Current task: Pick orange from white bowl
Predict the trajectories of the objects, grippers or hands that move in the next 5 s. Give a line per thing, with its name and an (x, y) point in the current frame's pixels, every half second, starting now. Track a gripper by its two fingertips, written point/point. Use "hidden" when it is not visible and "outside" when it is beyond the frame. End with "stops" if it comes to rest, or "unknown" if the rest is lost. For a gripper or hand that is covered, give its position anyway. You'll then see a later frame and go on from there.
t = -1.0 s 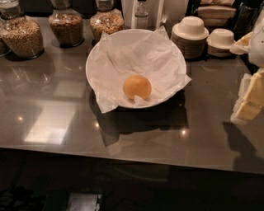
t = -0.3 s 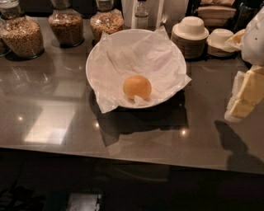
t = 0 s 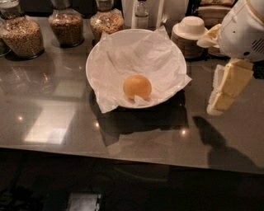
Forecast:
robot gripper: (213, 112)/(199, 43) (182, 100)/(164, 35) (153, 83)/(138, 28) (139, 76)/(129, 26) (133, 75)/(127, 31) (137, 81)/(133, 40) (141, 86)/(139, 48) (140, 92)/(139, 56) (137, 101)/(138, 65) (135, 99)/(137, 67) (132, 94)/(134, 73)

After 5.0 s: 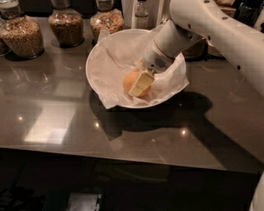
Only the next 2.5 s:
orange: (137, 84) (138, 84) (136, 78) (132, 69) (133, 70) (136, 77)
robot gripper: (132, 94)/(134, 73) (133, 94)/(135, 73) (131, 89)/(132, 66) (129, 83)/(127, 57) (130, 88)/(126, 55) (134, 98)/(127, 57)

